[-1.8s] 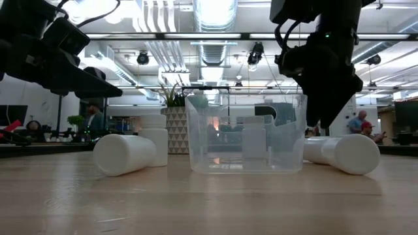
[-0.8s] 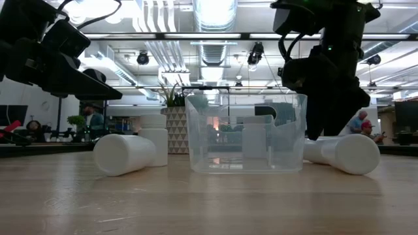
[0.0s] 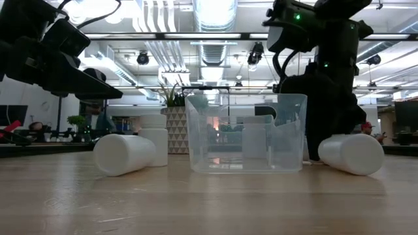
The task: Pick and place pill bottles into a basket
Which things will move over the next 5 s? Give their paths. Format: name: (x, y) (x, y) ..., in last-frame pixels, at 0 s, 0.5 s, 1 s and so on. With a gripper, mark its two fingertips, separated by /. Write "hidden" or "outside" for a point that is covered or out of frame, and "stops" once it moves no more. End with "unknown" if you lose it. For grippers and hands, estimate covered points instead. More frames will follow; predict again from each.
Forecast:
white pill bottle: (320, 149) (314, 117) (303, 83) (290, 65) (284, 59) (275, 39) (268, 23) (266, 17) (264, 20) (265, 33) (263, 51)
robot's left gripper: (120, 90)/(108, 86) (126, 70)/(113, 65) (137, 17)/(121, 10) (163, 20)/(149, 14) (190, 17)/(177, 13) (198, 22)/(189, 28) (211, 7)/(206, 20) (214, 4)/(208, 14) outside outside (231, 20)/outside
robot's right gripper: (314, 159)/(324, 161) (308, 124)/(314, 129) (292, 82)/(296, 90) (282, 67)/(283, 77) (280, 61)/(279, 72) (269, 36)/(267, 51) (261, 17)/(257, 34) (259, 10)/(254, 27) (258, 15)/(253, 30) (259, 36)/(255, 47) (257, 54)/(254, 64)

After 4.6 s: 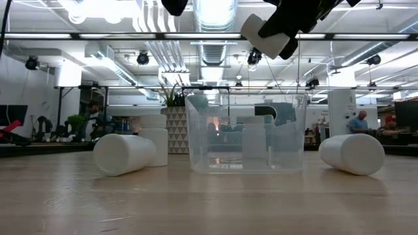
white pill bottle: (265, 36) (262, 54) (259, 46) (256, 39) (254, 37) (253, 36) (250, 33) (250, 34) (250, 35) (248, 39) (232, 67)
robot's left gripper: outside (230, 28)/(231, 6) (233, 41)/(236, 23) (237, 36)/(238, 15) (240, 38)/(242, 17) (241, 36)/(243, 15) (241, 36)/(243, 15) (242, 29)/(243, 17) (243, 27)/(243, 17) (240, 34)/(240, 24) (227, 61)/(228, 55)
robot's right gripper: (259, 38)/(256, 48) (257, 56)/(254, 66) (255, 52)/(252, 62) (250, 40)/(246, 51) (248, 36)/(244, 48) (247, 34)/(243, 46) (243, 30)/(240, 43) (243, 32)/(240, 44) (244, 31)/(240, 46) (246, 21)/(239, 48) outside/(258, 16)

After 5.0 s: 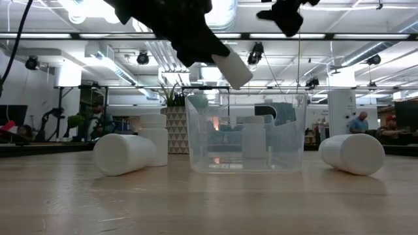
white pill bottle: (232, 67) (217, 84) (219, 87) (219, 101) (218, 115) (218, 129) (220, 136) stops
robot's left gripper: (227, 61)/(228, 55) (216, 75)/(215, 71) (220, 82)/(219, 77) (219, 105)/(217, 101) (221, 108)/(219, 105) (221, 122)/(219, 119) (223, 128)/(221, 126) (224, 129)/(221, 125) (226, 113)/(223, 108) (217, 52)/(213, 42) (194, 12)/outside
robot's right gripper: outside/(258, 16) outside outside/(285, 7) outside/(287, 11) outside/(288, 14) (293, 4)/(290, 17) (294, 5)/(290, 18) (293, 5)/(290, 18) (293, 5)/(290, 18) (297, 10)/(291, 24) (309, 22)/(297, 39)

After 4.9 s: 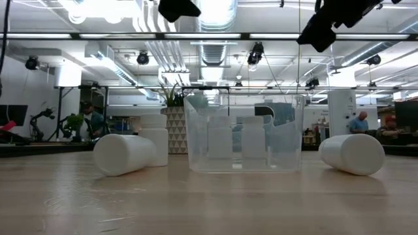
robot's left gripper: (199, 11)/outside (177, 33)/(168, 20) (162, 61)/(150, 49) (148, 61)/(132, 44) (147, 64)/(131, 47) (147, 64)/(131, 47) (149, 63)/(133, 47) (149, 63)/(133, 46) (149, 63)/(133, 47) (151, 63)/(135, 50) (152, 63)/(137, 50)
robot's right gripper: (309, 26)/(298, 42) (304, 33)/(292, 50) (303, 47)/(291, 65) (302, 45)/(290, 63) (302, 46)/(291, 63) (308, 43)/(294, 61) (320, 35)/(303, 57) (323, 42)/(307, 64) (334, 24)/(314, 49) (342, 32)/(317, 49) (356, 80)/(325, 86)

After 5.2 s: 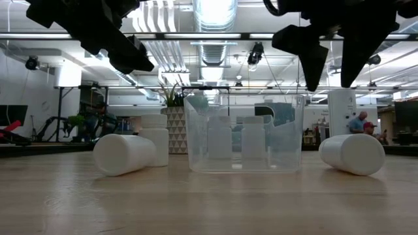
white pill bottle: (352, 154) (352, 154) (352, 154) (352, 154) (352, 154) (352, 154) (352, 154) (352, 154) (352, 154) (347, 154) (329, 153)
robot's left gripper: (152, 64)/(136, 50) (152, 63)/(136, 51) (152, 63)/(135, 52) (151, 64)/(133, 54) (151, 64)/(133, 54) (151, 64)/(133, 54) (152, 63)/(134, 53) (156, 66)/(143, 59) stops
robot's right gripper: (343, 88)/(313, 91) (334, 85)/(301, 88) (328, 84)/(297, 86) (329, 87)/(293, 86) (358, 108)/(317, 106) (365, 125)/(322, 121) (363, 123)/(321, 120) (319, 75)/(310, 89) (335, 101)/(359, 107) (332, 124)/(367, 129) (321, 138)/(358, 148)

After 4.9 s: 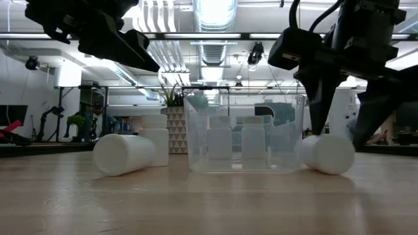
white pill bottle: (326, 153) (343, 153) (358, 152) (354, 151) (338, 109) (293, 50) (259, 22) (247, 9) (245, 7) (243, 4) (241, 3)
robot's left gripper: (158, 65)/(144, 61) (157, 67)/(143, 63) (157, 67)/(143, 63) (157, 68)/(143, 64) (157, 68)/(143, 64) (171, 36)/(157, 43) outside/(182, 12) outside/(214, 13) outside/(223, 9) outside outside
robot's right gripper: (318, 136)/(355, 146) (330, 148)/(365, 156) (346, 160)/(381, 166) (351, 161)/(373, 165) (352, 131)/(367, 133) (287, 46)/(292, 52) (264, 32)/(265, 39) (251, 16)/(251, 26) (249, 12)/(249, 23) (247, 10)/(247, 22) (245, 10)/(245, 22)

